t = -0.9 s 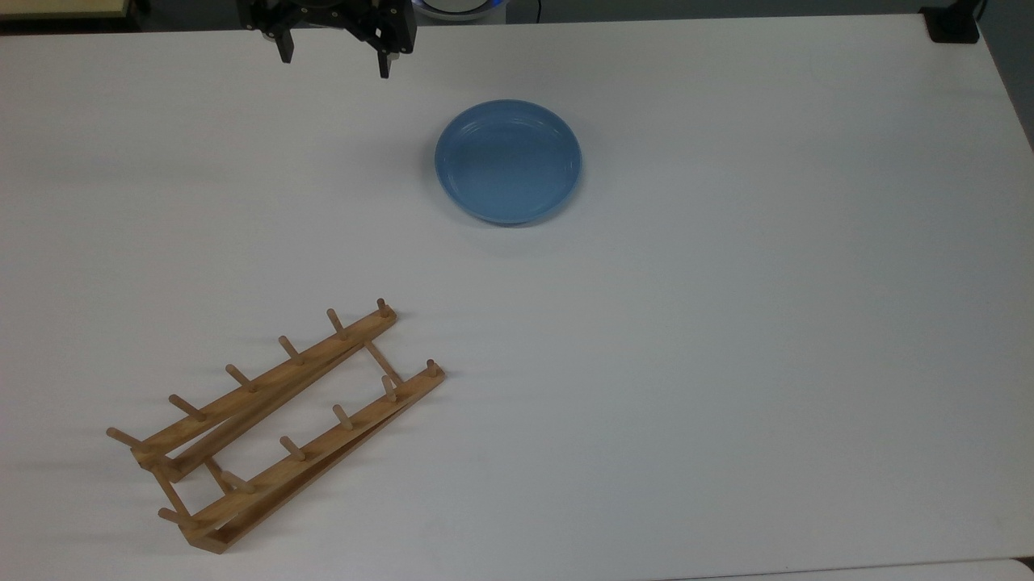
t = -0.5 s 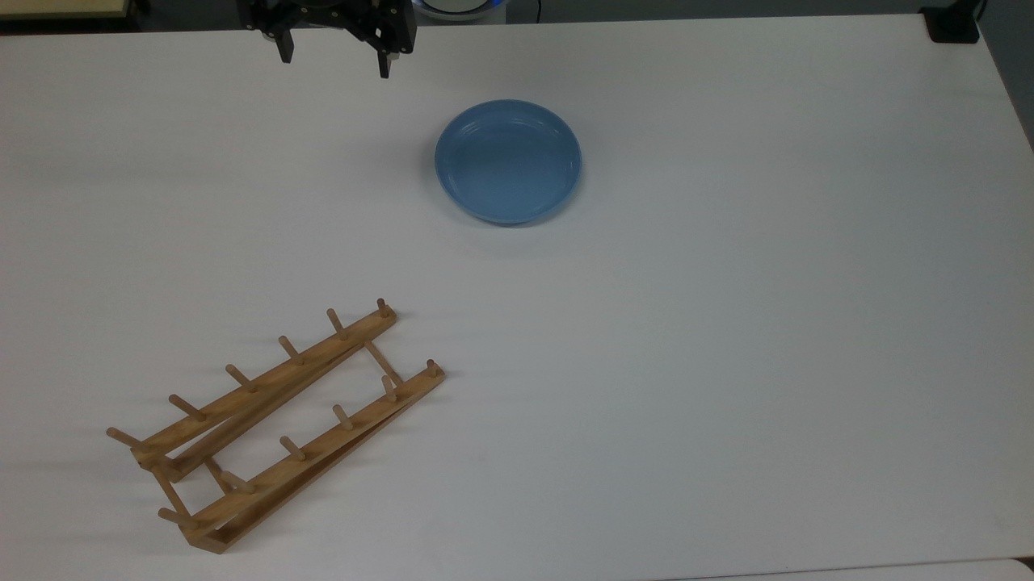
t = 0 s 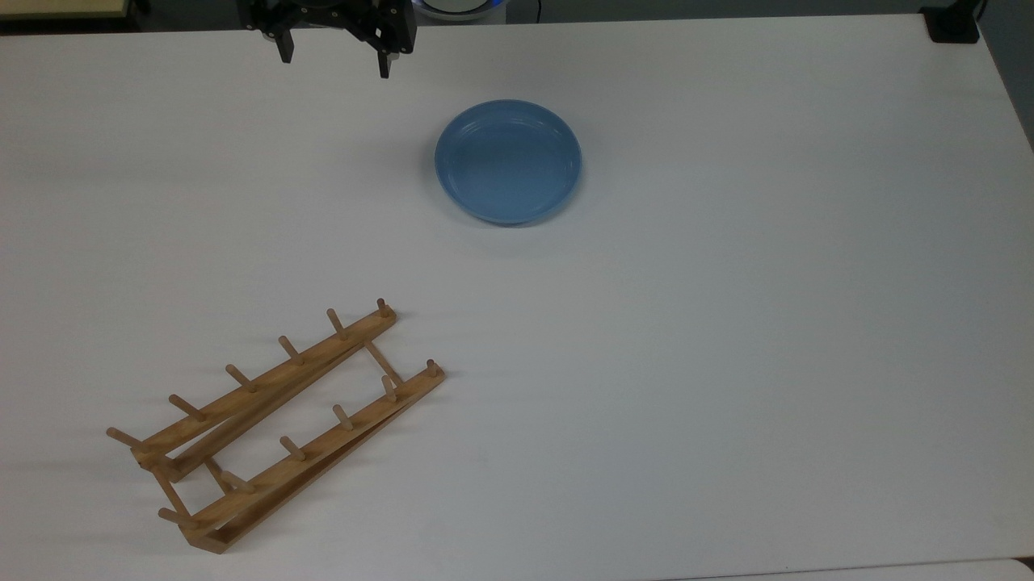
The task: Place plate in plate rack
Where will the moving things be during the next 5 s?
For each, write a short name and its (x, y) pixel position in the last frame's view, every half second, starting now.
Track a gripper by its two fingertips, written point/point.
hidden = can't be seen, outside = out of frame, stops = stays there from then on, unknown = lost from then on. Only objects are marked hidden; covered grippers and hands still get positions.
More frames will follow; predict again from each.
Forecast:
blue plate: (507, 161) (507, 161) (507, 161) (507, 161) (507, 163) (505, 180) (470, 213) (396, 243) (314, 282) (248, 326) (245, 357)
gripper: (292, 58)/(381, 71) (299, 80)/(387, 81) (375, 164)/(450, 153) (424, 201)/(467, 184) (440, 207)/(464, 194) (444, 206)/(448, 204) (393, 226)/(397, 224) (310, 205)/(315, 205) (209, 240)/(215, 241) (155, 256)/(160, 259) (145, 285)/(150, 288)

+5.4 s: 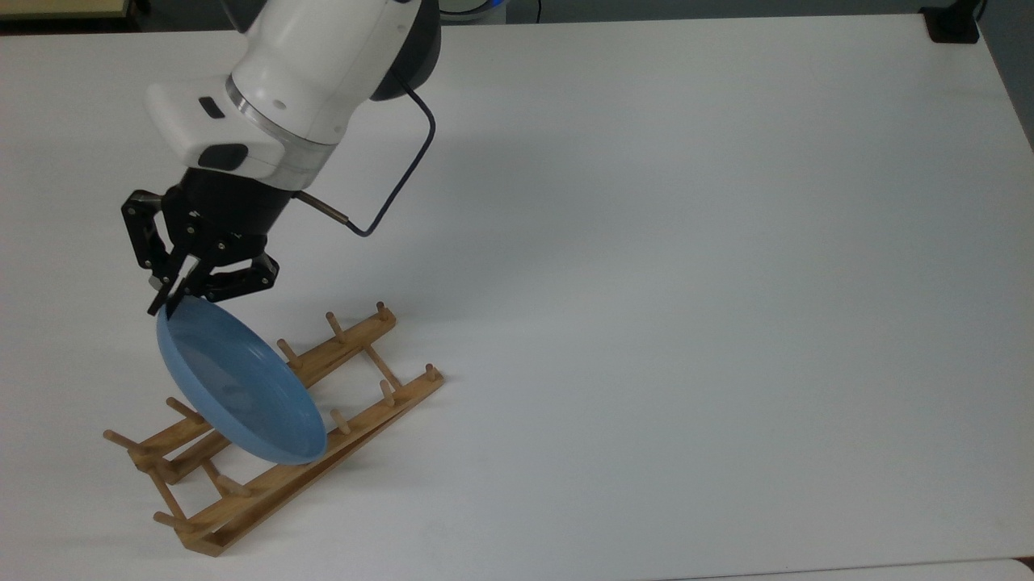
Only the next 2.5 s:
blue plate: (242, 379) (259, 390) (271, 392) stops
gripper: (157, 309)/(162, 311) (174, 321)/(183, 325) (169, 311)/(247, 347) (219, 279)/(312, 322) (299, 180)/(387, 208) (305, 77)/(393, 94)

